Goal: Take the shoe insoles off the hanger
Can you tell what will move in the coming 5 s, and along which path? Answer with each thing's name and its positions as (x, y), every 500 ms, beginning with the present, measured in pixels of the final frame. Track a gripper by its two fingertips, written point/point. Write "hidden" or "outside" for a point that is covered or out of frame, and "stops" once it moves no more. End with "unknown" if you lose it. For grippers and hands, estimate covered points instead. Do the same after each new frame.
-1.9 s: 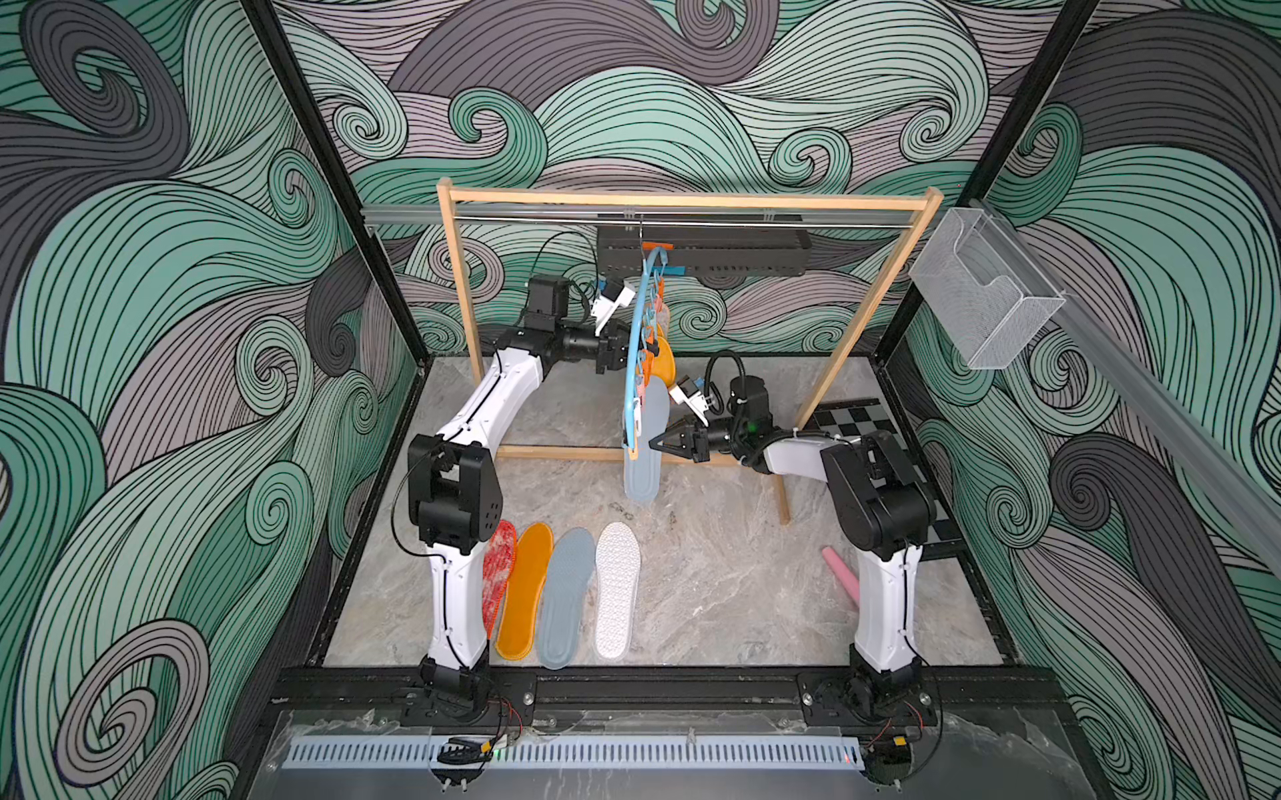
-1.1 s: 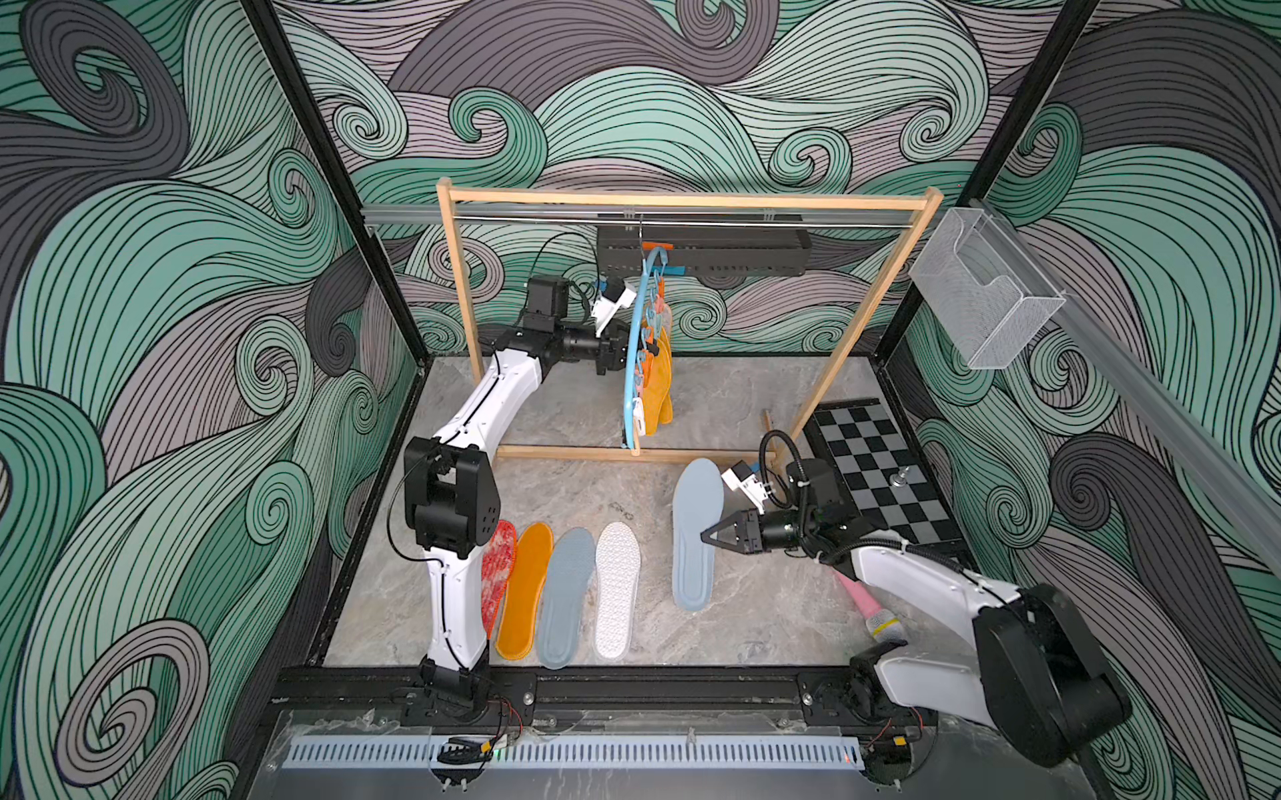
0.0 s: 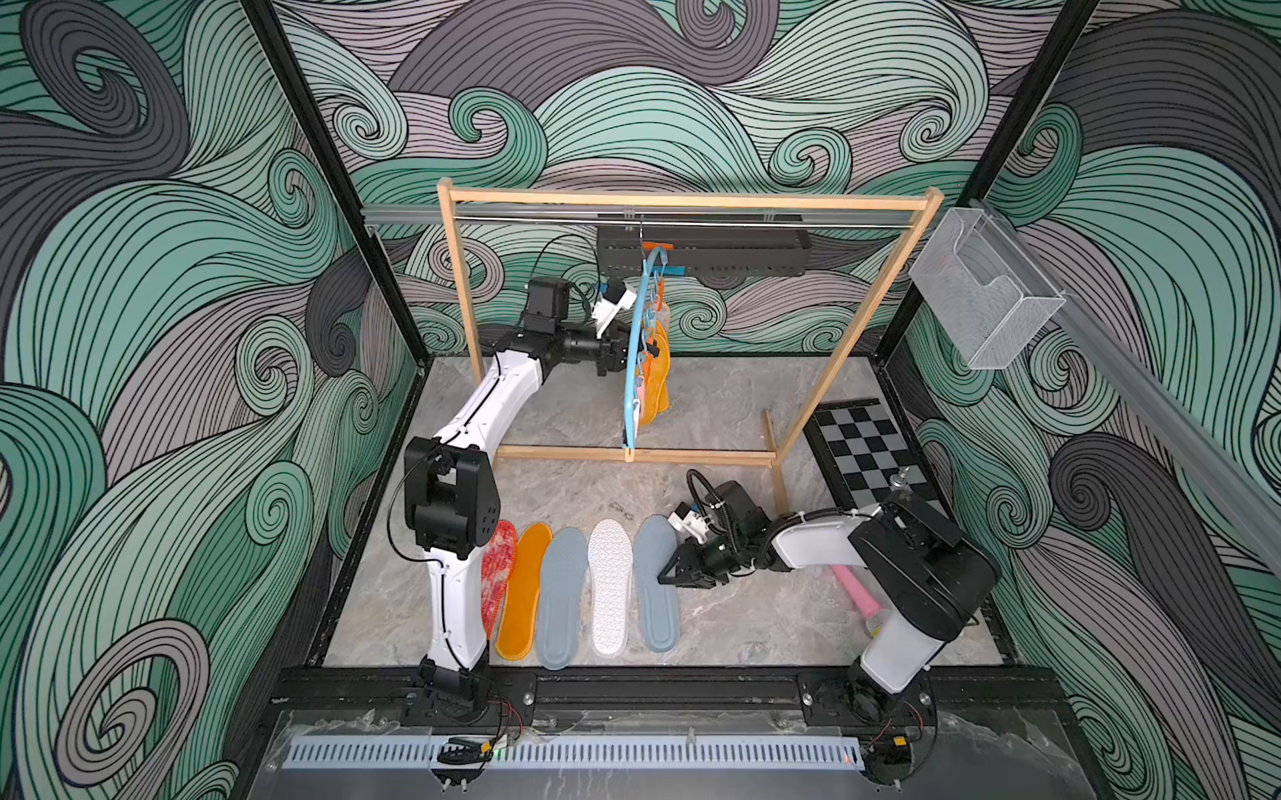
robot's left gripper: (655, 345)/(657, 351) (655, 346)/(657, 352) (655, 347)/(657, 353) (655, 346)/(657, 352) (655, 346)/(657, 353) (639, 371)/(650, 385) (588, 421)/(609, 437) (522, 491)/(555, 507) (514, 502)/(548, 515) stops
robot's right gripper: (659, 580)/(668, 583) (681, 576)/(698, 575) (723, 594)/(731, 579) (728, 615)/(733, 598) (730, 614)/(735, 596) (730, 614)/(735, 597) (730, 613)/(735, 597) (730, 612)/(735, 597) (727, 609)/(734, 593) (686, 552)/(702, 541) (662, 444)/(674, 440)

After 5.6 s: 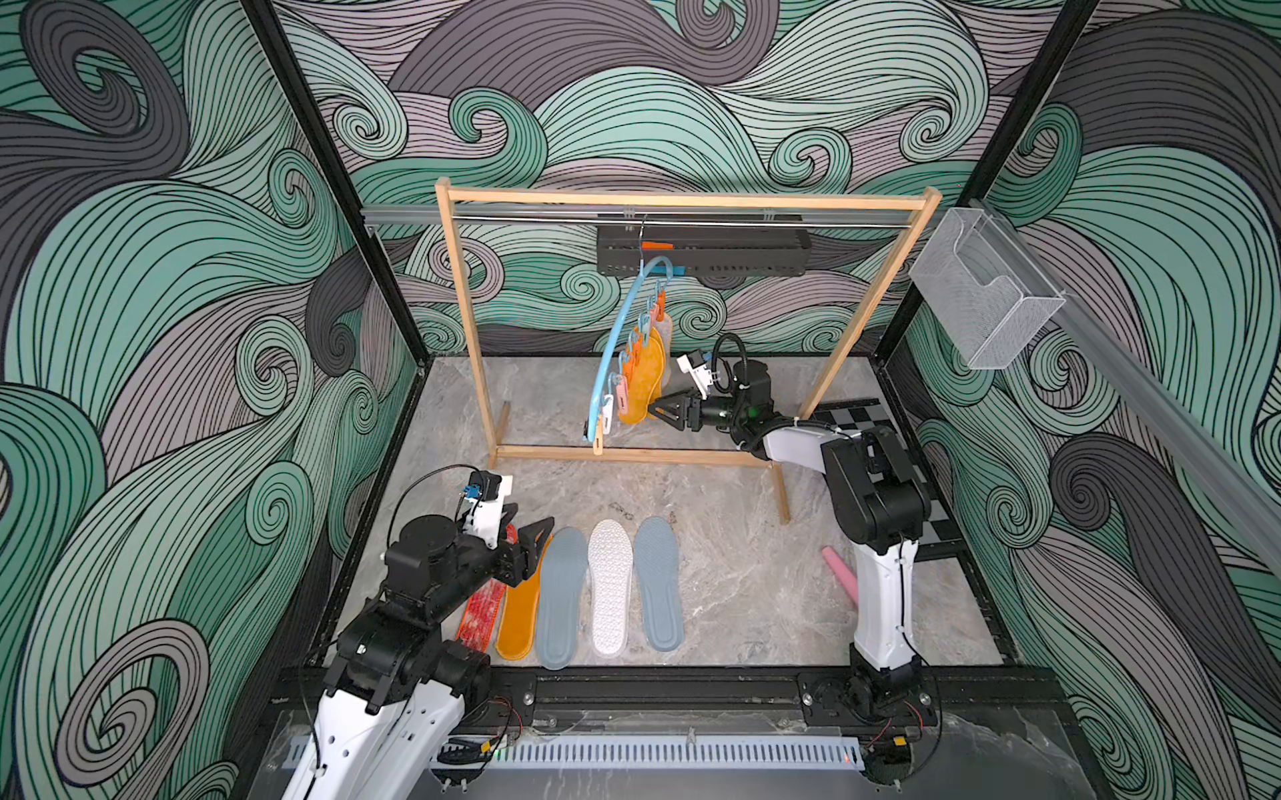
orange insole: (640, 380) (640, 381) (644, 380) (628, 386) (625, 388) (624, 393) (625, 408) (628, 408) (635, 410) stops
orange insole: (654, 368) (650, 370) (650, 368) (622, 370) (617, 370) (610, 370) (609, 374) (611, 378) (619, 375) (624, 367) (650, 375)
blue clip hanger: (627, 346) (629, 346) (641, 348) (646, 348) (657, 348) (665, 346) (675, 342) (676, 340) (671, 344) (646, 348) (630, 346)
pale grey insole: (660, 352) (660, 352) hidden hidden (618, 356) (606, 359) (598, 366) (595, 370) (611, 360) hidden (653, 352)
robot's left gripper: (520, 508)/(553, 521) (521, 508)/(554, 522) (522, 508)/(554, 522) (522, 508)/(555, 522) (523, 508)/(555, 522) (523, 509)/(556, 522) (524, 509)/(557, 523) (539, 501)/(571, 514) (586, 398)/(615, 409) (615, 365)/(630, 373) (623, 354)/(639, 364)
robot's right gripper: (649, 407)/(656, 402) (635, 401)/(640, 394) (645, 404)/(650, 399) (644, 419)/(650, 415) (630, 419)/(634, 413) (630, 387)/(631, 379) (630, 385)/(630, 384) (633, 387)/(633, 386) (641, 387)/(641, 387) stops

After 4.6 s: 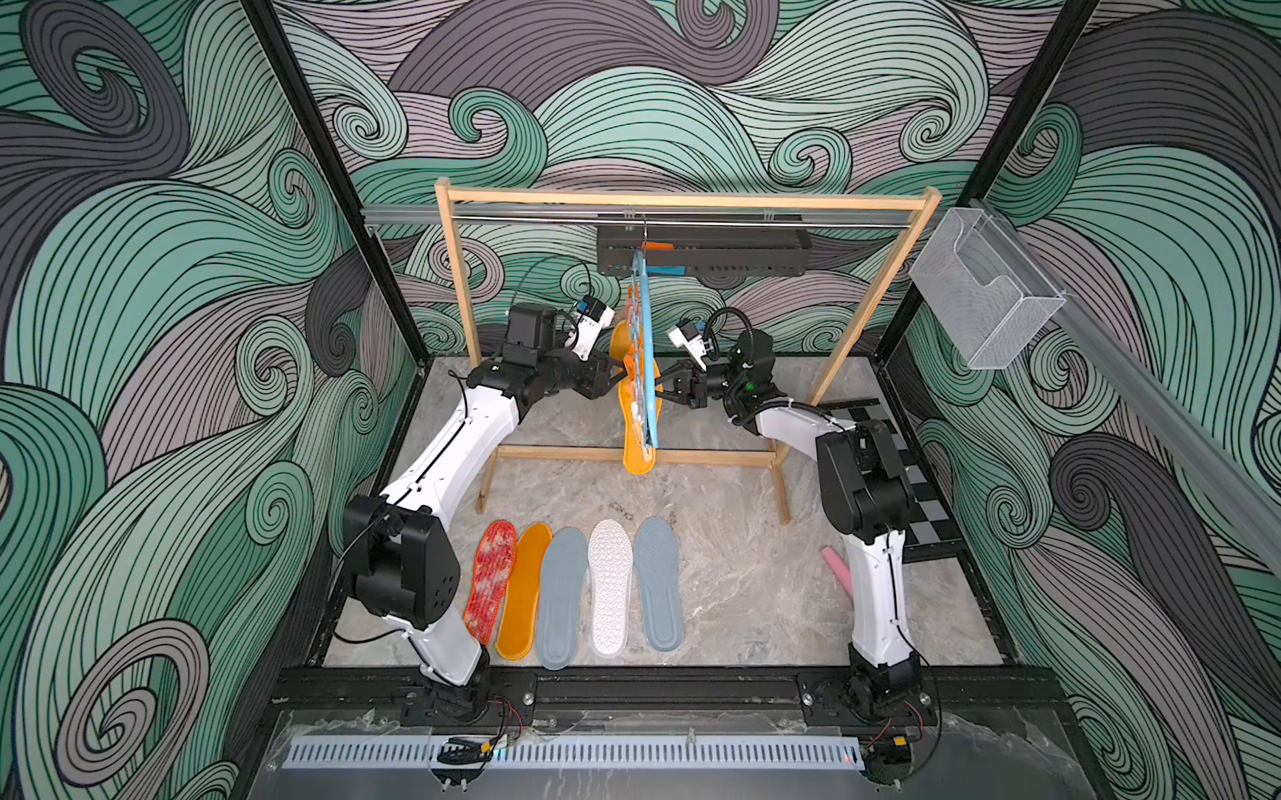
orange insole: (638, 412) (643, 412) (643, 412) (640, 415) (651, 434) (670, 463) (699, 514) (718, 561) (709, 587) (697, 587) (695, 586)
orange insole: (624, 366) (654, 376) (648, 376) (621, 371) (612, 370) (616, 370) (624, 368) (617, 371) stops
blue clip hanger: (643, 348) (628, 346) (637, 348) (667, 345) (672, 342) (667, 343) (656, 346) (658, 344) (676, 338) stops
pale grey insole: hidden (653, 352) (650, 352) (608, 361) (595, 361) (598, 361) (607, 355) (596, 361) (584, 368) (586, 368) (599, 363)
robot's left gripper: (614, 362)/(629, 370) (625, 353)/(641, 362) (636, 334)/(649, 344) (643, 332)/(647, 335) (641, 331)/(645, 334) (635, 332)/(639, 335) stops
robot's right gripper: (645, 387)/(645, 386) (646, 387)/(646, 387) (646, 388)/(646, 388) (646, 391)/(645, 390) (652, 403)/(651, 403) (675, 432)/(675, 432) (705, 476)/(705, 476) (721, 546)/(721, 546) (714, 564)/(715, 564) (697, 555)/(699, 555) (698, 548)/(713, 550)

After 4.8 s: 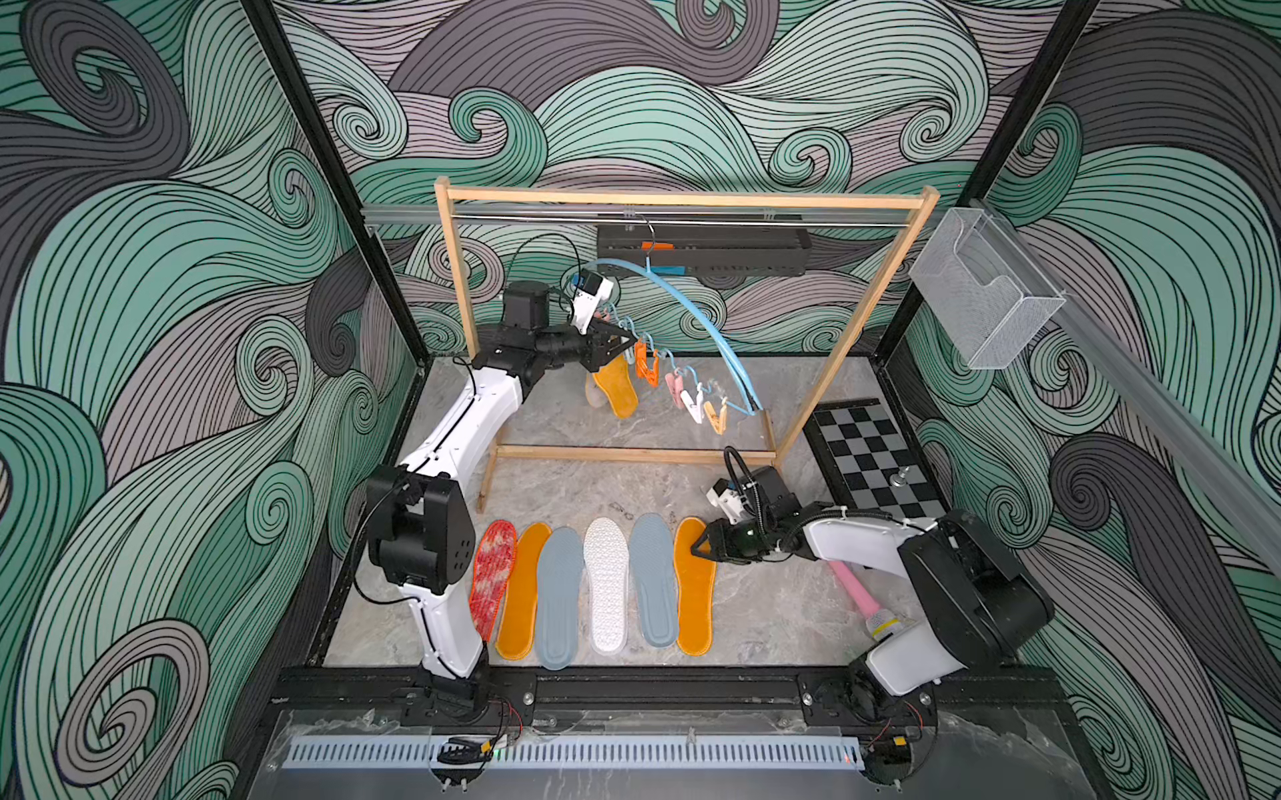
robot's left gripper: (629, 334)/(634, 337) (628, 334)/(633, 337) (628, 334)/(632, 337) (626, 333)/(632, 337) (605, 369)/(625, 378) (564, 473)/(589, 479) (524, 499)/(558, 515) (527, 499)/(560, 512) stops
robot's right gripper: (692, 551)/(706, 553) (718, 528)/(735, 524) (740, 573)/(751, 562) (741, 577)/(751, 566) (741, 577)/(751, 565) (742, 577)/(751, 565) (742, 574)/(753, 564) (738, 564)/(754, 557) (711, 520)/(730, 513) (673, 455)/(689, 450) (657, 415)/(671, 409)

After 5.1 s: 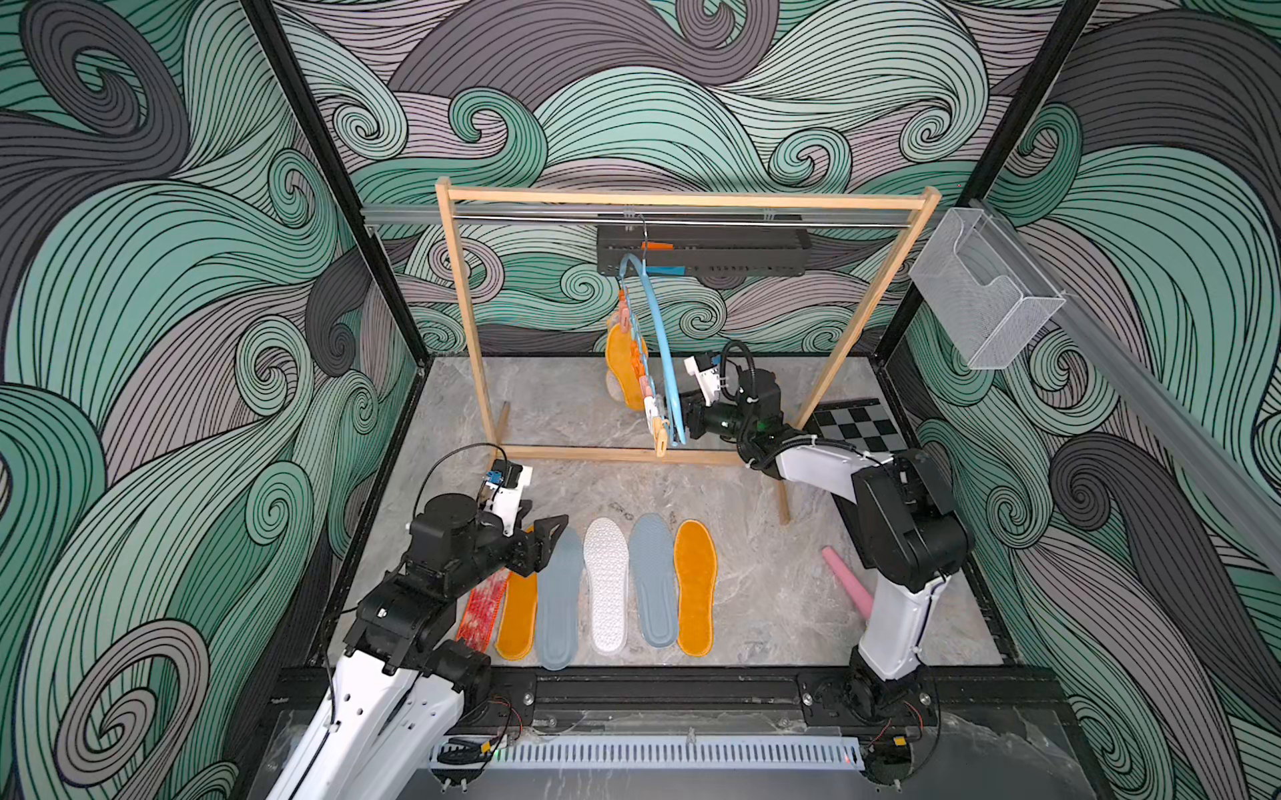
pale grey insole: (618, 356) hidden hidden (653, 352) (655, 350) (657, 349) (658, 348) (654, 348) (654, 348) hidden (653, 351)
robot's left gripper: (534, 505)/(567, 519) (536, 507)/(568, 521) (537, 507)/(569, 522) (537, 507)/(570, 522) (539, 506)/(571, 521) (562, 451)/(595, 462) (568, 427)/(598, 436) (574, 395)/(601, 402) (603, 327)/(627, 337) (621, 322)/(640, 331) (637, 304)/(651, 313)
robot's right gripper: (651, 407)/(665, 399) (650, 367)/(663, 358) (643, 356)/(650, 347) (635, 362)/(636, 362) (639, 362)/(639, 361) (641, 367)/(641, 367) (637, 357)/(636, 357) (636, 359)/(636, 358) (637, 366)/(637, 366) stops

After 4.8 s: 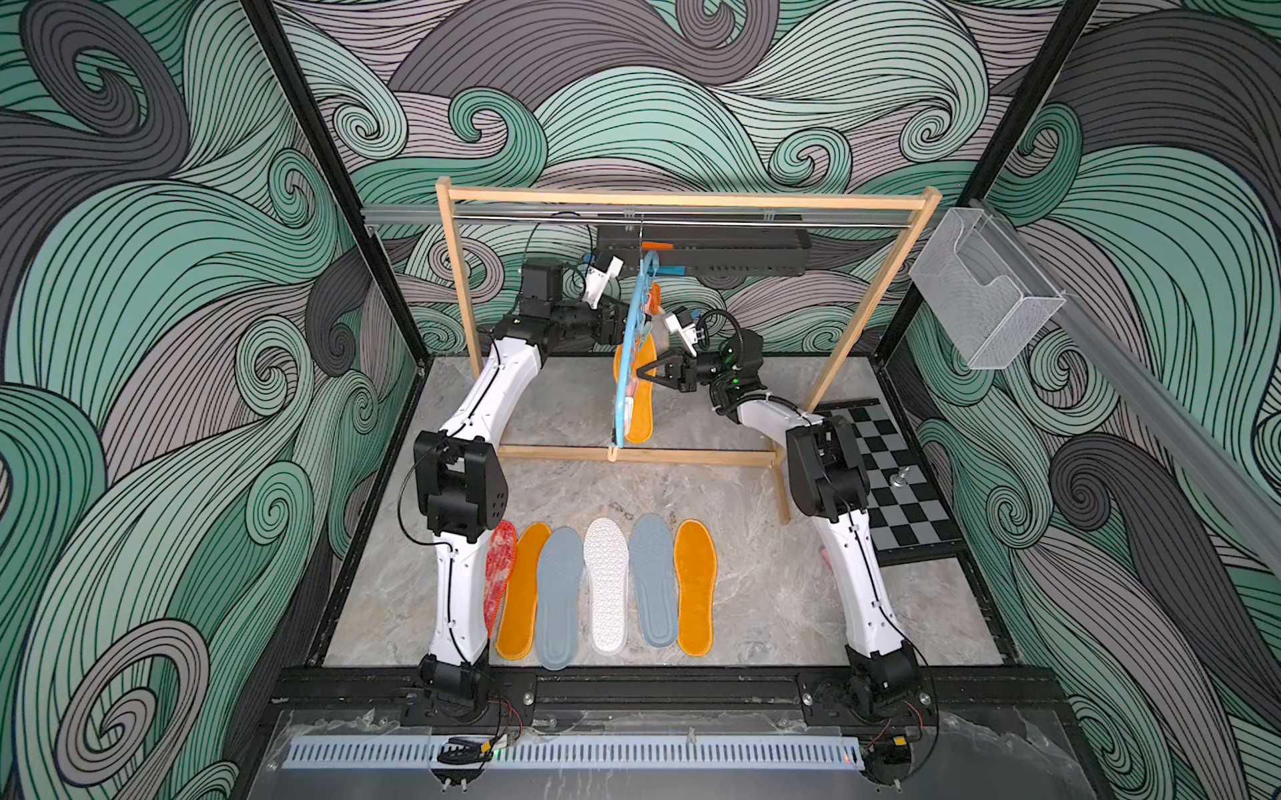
orange insole: (637, 388) (638, 389) (637, 393) (645, 416) (669, 446) (721, 503) (753, 558) (747, 577) stops
blue clip hanger: (633, 344) (635, 341) (675, 338) stops
pale grey insole: (653, 350) (651, 352) (638, 354) (637, 351) (623, 355) (622, 356) (624, 358) stops
robot's right gripper: (639, 370)/(638, 370) (638, 372)/(638, 371) (638, 376)/(638, 376) (648, 407)/(648, 407) (665, 428)/(666, 428) (725, 480)/(726, 480) (757, 542)/(758, 542) (746, 556)/(747, 556) (738, 560)/(743, 562) (738, 554)/(756, 559) (758, 526)/(774, 525)

